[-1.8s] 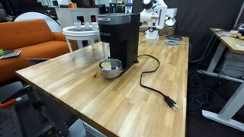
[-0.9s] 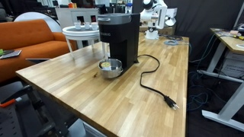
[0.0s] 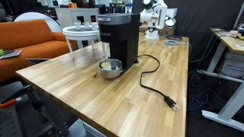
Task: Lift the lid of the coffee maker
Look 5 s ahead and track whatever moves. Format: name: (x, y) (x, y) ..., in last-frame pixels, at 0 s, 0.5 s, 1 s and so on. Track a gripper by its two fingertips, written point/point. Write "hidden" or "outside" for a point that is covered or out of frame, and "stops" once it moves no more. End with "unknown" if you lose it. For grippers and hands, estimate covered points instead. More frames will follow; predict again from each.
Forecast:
grey and black coffee maker lid: (114, 19) (114, 19) (114, 19) (114, 19) (114, 19) (114, 19) (114, 19) (114, 19) (115, 18) (116, 16) (117, 11)
small steel pot: (111, 68) (111, 68) (111, 68) (111, 68) (111, 68) (111, 68) (111, 68) (111, 68) (111, 68) (111, 66) (111, 64)
black robot gripper: outside outside (98, 13)/(101, 13) (105, 17)/(107, 16) (106, 20)/(109, 19) (103, 23)/(105, 22) (99, 25)/(102, 24) (98, 26)/(101, 25) (100, 23)/(102, 22) (101, 19)/(103, 18) (103, 12)/(106, 11)

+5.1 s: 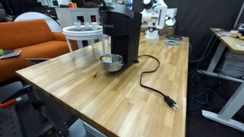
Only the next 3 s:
black robot gripper: (104, 10)/(107, 9) (105, 6)/(108, 5) (106, 2)/(109, 1) outside outside outside outside

